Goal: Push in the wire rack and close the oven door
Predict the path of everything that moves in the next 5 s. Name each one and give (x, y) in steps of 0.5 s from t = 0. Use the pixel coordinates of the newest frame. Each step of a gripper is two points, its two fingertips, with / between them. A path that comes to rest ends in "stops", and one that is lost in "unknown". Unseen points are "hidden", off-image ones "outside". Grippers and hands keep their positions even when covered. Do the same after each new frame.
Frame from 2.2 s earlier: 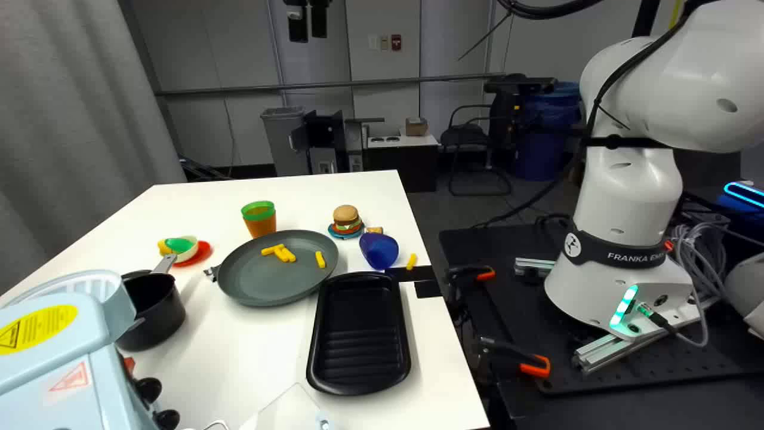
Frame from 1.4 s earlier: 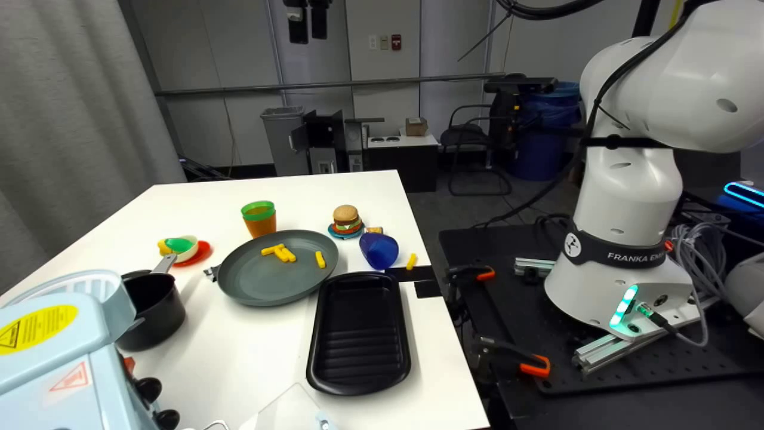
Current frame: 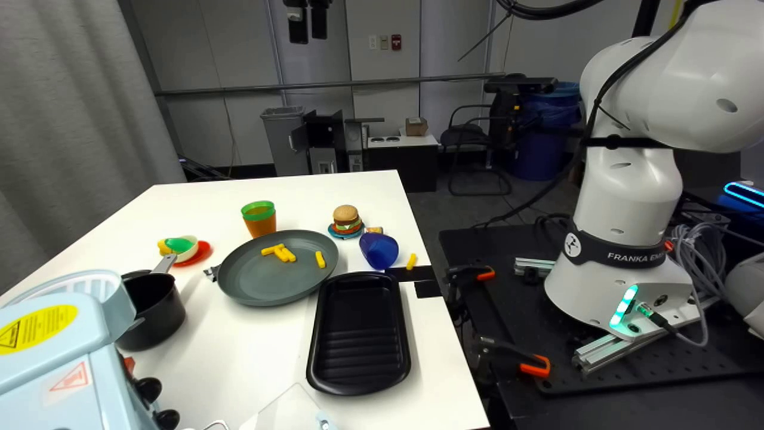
gripper: (319, 37)/(300, 42) (319, 37)/(300, 42) (319, 39)/(301, 45) (323, 48)/(307, 55) (331, 74)/(325, 78) (346, 99)/(346, 99) (354, 129)/(354, 129) (365, 169)/(365, 169) (363, 205)/(363, 206) (361, 240)/(361, 240) (360, 268)/(360, 268)

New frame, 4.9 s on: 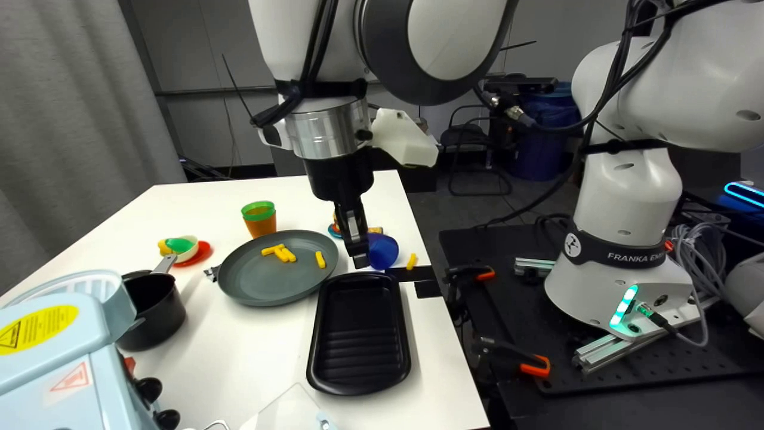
gripper: (361, 264)/(361, 264) (350, 293)/(350, 293) (338, 308)/(338, 308) (336, 333)/(336, 333) (339, 362)/(339, 363) (326, 400)/(325, 400) outside outside outside outside outside

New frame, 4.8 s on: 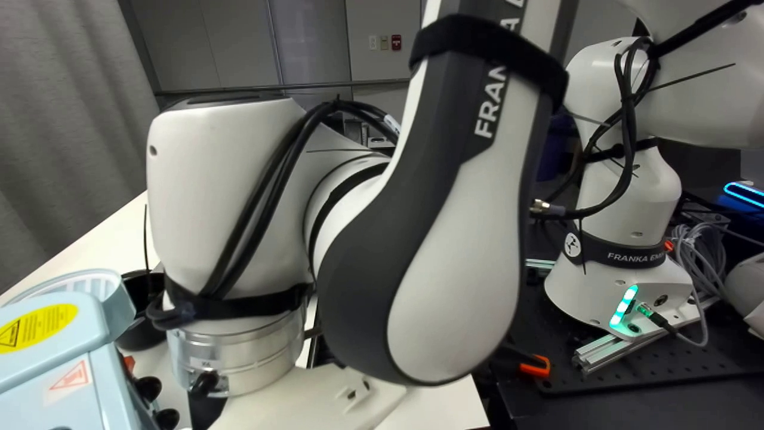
gripper: outside outside outside outside (297, 427)/(296, 428) (308, 388)/(307, 388) (311, 359)/(311, 360) (321, 355)/(320, 355) (309, 366)/(308, 366) (303, 375)/(303, 375) (303, 385)/(303, 385)

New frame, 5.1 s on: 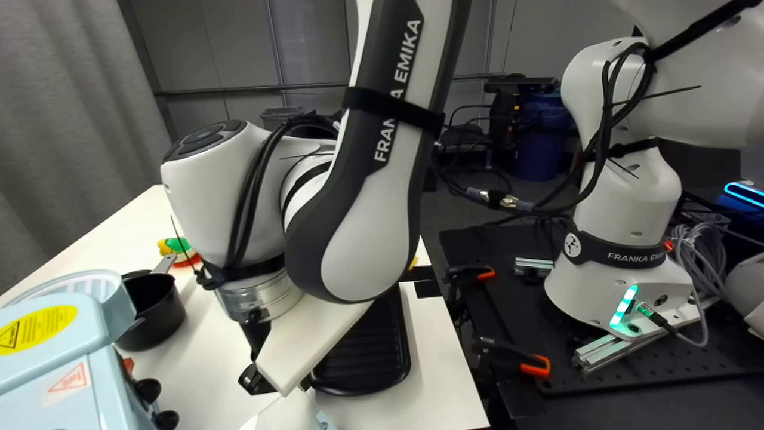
transparent oven door: (286, 420) (284, 422) (272, 418) (248, 414) hidden hidden hidden hidden hidden hidden hidden
gripper: (303, 385)/(303, 386) (305, 393)/(305, 394) (306, 387)/(305, 387) (313, 362)/(312, 362) (322, 347)/(321, 347) (328, 316)/(327, 317) (339, 275)/(338, 275) (337, 245)/(337, 246) (331, 219)/(328, 227) (340, 185)/(330, 219) (364, 157)/(353, 200)

